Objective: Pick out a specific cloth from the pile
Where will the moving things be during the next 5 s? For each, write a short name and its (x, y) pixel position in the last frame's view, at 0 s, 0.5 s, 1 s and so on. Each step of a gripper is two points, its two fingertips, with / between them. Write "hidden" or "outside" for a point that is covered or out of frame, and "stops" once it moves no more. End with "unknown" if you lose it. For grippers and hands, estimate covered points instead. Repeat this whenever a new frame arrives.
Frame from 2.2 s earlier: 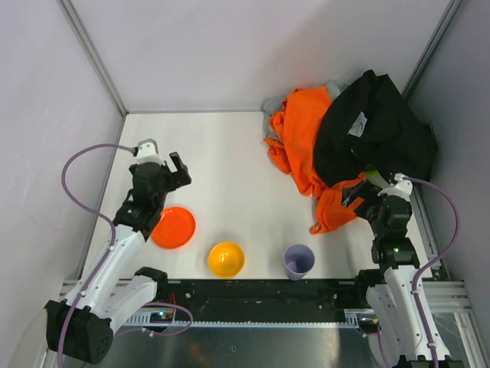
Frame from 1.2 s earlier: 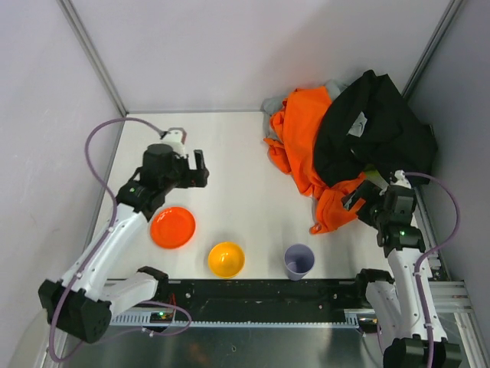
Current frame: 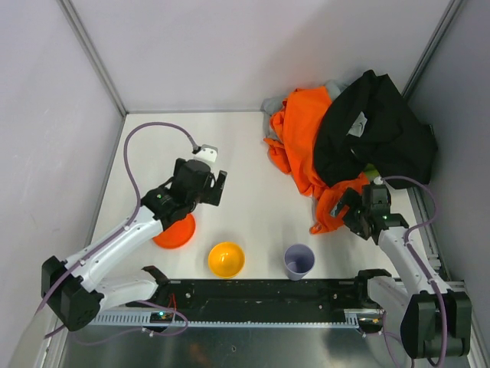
orange fleece garment: (310, 153) (310, 153) (310, 152) (310, 152) (310, 149) (314, 147) (328, 139) (353, 115) (345, 139) (341, 155) (345, 157)
black garment: (374, 134) (374, 134) (374, 134) (374, 134) (373, 134) (374, 132) (377, 129) (379, 132) (382, 135) stops
robot's left gripper: (189, 181)/(217, 189) (188, 182)/(216, 189) (187, 180)/(214, 186) (185, 187)/(210, 187) (184, 189)/(208, 186) stops
robot's right gripper: (330, 213)/(351, 227) (326, 212)/(345, 227) (324, 210)/(336, 219) (330, 217)/(330, 217) (333, 211)/(334, 212) (332, 172)/(332, 172) (355, 95)/(355, 95) (381, 50)/(381, 50) (356, 109)/(356, 109) (348, 116)/(362, 127) (367, 96)/(389, 111)

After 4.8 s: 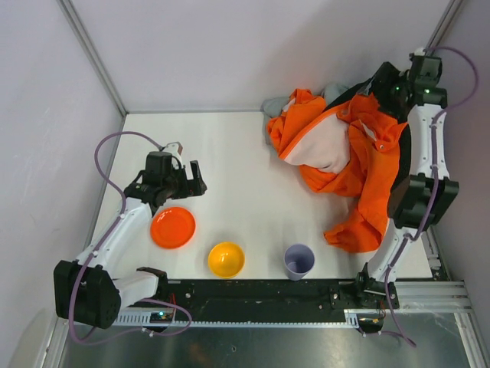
orange fleece garment: (345, 157) (345, 157) (345, 157) (343, 156) (339, 155) (338, 141) (338, 116) (339, 106) (337, 132) stops
black garment: (385, 134) (385, 134) (385, 134) (385, 134) (385, 134) (382, 138) (378, 145) (375, 151) (376, 159) (375, 164) (375, 164)
robot's right gripper: (359, 93)/(379, 108) (374, 142)/(395, 160) (362, 188)/(378, 207) (350, 185)/(365, 203) (347, 189)/(348, 189) (348, 167)/(349, 167) (347, 96)/(348, 97) (358, 61)/(358, 62) (349, 135)/(349, 136) (349, 128)/(361, 141) (362, 147)/(381, 161)

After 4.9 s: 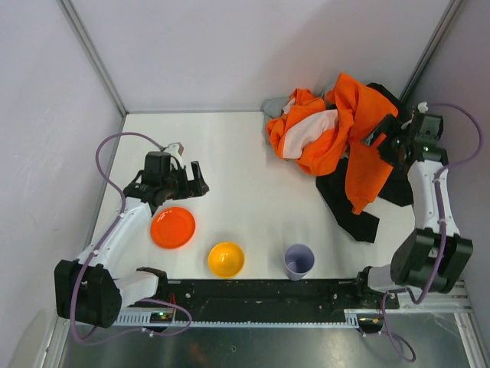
orange fleece garment: (338, 133) (338, 133) (338, 132) (336, 129) (333, 126) (326, 123) (322, 124) (326, 128) (327, 128) (330, 128) (336, 128)
black garment: (375, 164) (375, 164) (377, 164) (379, 157) (382, 151) (382, 140) (384, 134) (385, 143) (386, 145) (386, 148) (387, 156)
robot's left gripper: (184, 192)/(208, 189) (185, 192)/(208, 189) (185, 192)/(208, 189) (185, 192)/(208, 189) (185, 192)/(208, 189) (188, 192)/(211, 189) (193, 187)/(215, 186) (245, 172)/(266, 176) (320, 181)/(340, 191) (321, 190)/(341, 200) (306, 184)/(327, 196)
robot's right gripper: (362, 141)/(381, 155) (345, 188)/(366, 199) (331, 207)/(354, 214) (341, 212)/(348, 214) (350, 203)/(350, 203) (380, 117)/(380, 117) (390, 94)/(390, 94) (388, 124)/(388, 124) (390, 128)/(391, 129) (386, 132)/(399, 144) (398, 115)/(420, 131)

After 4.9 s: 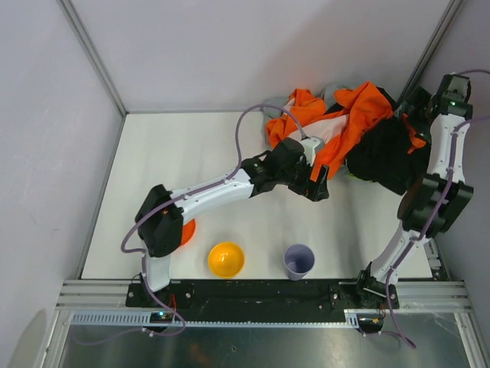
orange fleece garment: (333, 127) (342, 129) (344, 129) (344, 129) (344, 131) (341, 131) (337, 132) (334, 132) (331, 133) (309, 135) (296, 137)
black garment: (387, 151) (383, 175) (376, 190) (377, 193) (390, 189) (397, 182) (397, 180) (387, 182) (375, 185) (363, 183) (359, 182)
lime green cloth: (366, 168) hidden hidden hidden (358, 165) (358, 165) (358, 164) (356, 163) (353, 163) (330, 170) (318, 175)
grey cloth: (300, 111) (300, 111) (300, 111) (300, 111) (300, 111) (300, 111) (300, 111) (300, 111) (299, 111) (289, 112) (283, 112)
robot's left gripper: (307, 185)/(328, 196) (296, 191)/(317, 203) (290, 190)/(311, 202) (278, 189)/(300, 200) (276, 190)/(298, 201) (276, 190)/(298, 202) (275, 196)/(296, 207) (274, 194)/(295, 205) (272, 188)/(294, 199) (271, 187)/(293, 198) (284, 191)/(305, 201)
robot's right gripper: (395, 118)/(416, 134) (382, 151)/(405, 168) (320, 188)/(340, 197) (302, 199)/(320, 207) (334, 191)/(351, 204) (362, 178)/(378, 193) (367, 156)/(383, 170) (363, 164)/(368, 168) (361, 169)/(361, 169) (327, 187)/(327, 187) (327, 188)/(333, 191)

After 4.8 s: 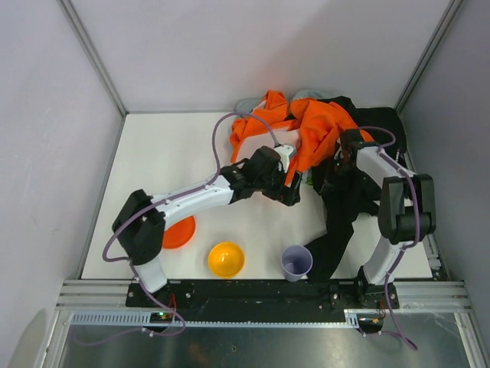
orange fleece garment: (296, 136) (298, 137) (301, 137) (304, 138) (305, 139) (304, 140) (303, 146) (301, 151) (300, 145) stops
black garment: (358, 180) (362, 186) (367, 192) (369, 192) (370, 192) (370, 192) (371, 194) (373, 195) stops
lime green cloth: (315, 175) (324, 176) (332, 176) hidden hidden (337, 177) (332, 184) (327, 190) stops
robot's left gripper: (278, 189)/(299, 199) (304, 193)/(324, 203) (318, 194)/(337, 205) (320, 181)/(341, 192) (324, 178)/(339, 187) (328, 179)/(328, 179) (336, 166)/(336, 166) (354, 146)/(355, 148) (319, 190)/(337, 206) (315, 214)/(335, 220) (316, 209)/(335, 205)
robot's right gripper: (321, 192)/(323, 193) (346, 183)/(356, 187) (362, 187)/(372, 193) (365, 187)/(374, 194) (366, 187)/(375, 194) (367, 185)/(376, 192) (367, 166)/(384, 179) (362, 162)/(379, 175) (345, 175)/(362, 186) (347, 187)/(359, 193) (360, 195)/(360, 195)

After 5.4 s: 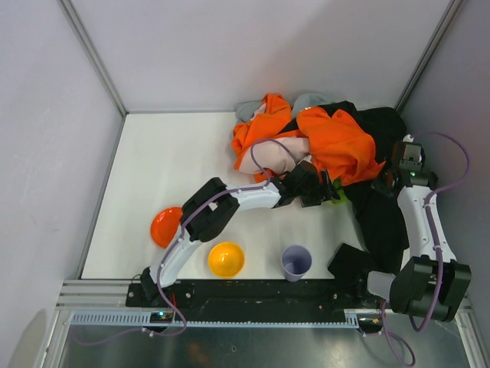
orange fleece garment: (304, 142) (304, 142) (308, 141) (313, 140) (310, 137) (290, 148) (277, 171) (277, 175) (287, 172) (323, 180) (335, 179)
lime green cloth: (335, 190) (334, 190) (331, 179) (330, 180) (318, 179) (290, 179) (281, 193) (286, 202) (284, 205) (273, 192) (224, 142)
grey cloth: (283, 112) (283, 112) (283, 112) (283, 125) (283, 134) hidden (299, 126) (299, 124) (298, 124) (292, 121) (292, 121)
robot's left gripper: (321, 203)/(339, 197) (332, 195)/(333, 195) (343, 176)/(344, 176) (352, 165)/(353, 165) (345, 137)/(346, 138) (300, 102)/(301, 102) (305, 137)/(306, 137) (305, 150)/(305, 151) (295, 163)/(296, 164) (267, 133)/(267, 133) (174, 69)/(174, 69)
robot's right gripper: (378, 187)/(378, 187) (378, 188)/(378, 188) (384, 189)/(384, 189) (384, 189)/(384, 189) (375, 185)/(382, 190) (362, 170)/(384, 182) (334, 152)/(353, 156) (311, 142)/(316, 142) (351, 133)/(351, 133) (410, 157)/(410, 157) (418, 160)/(418, 160)

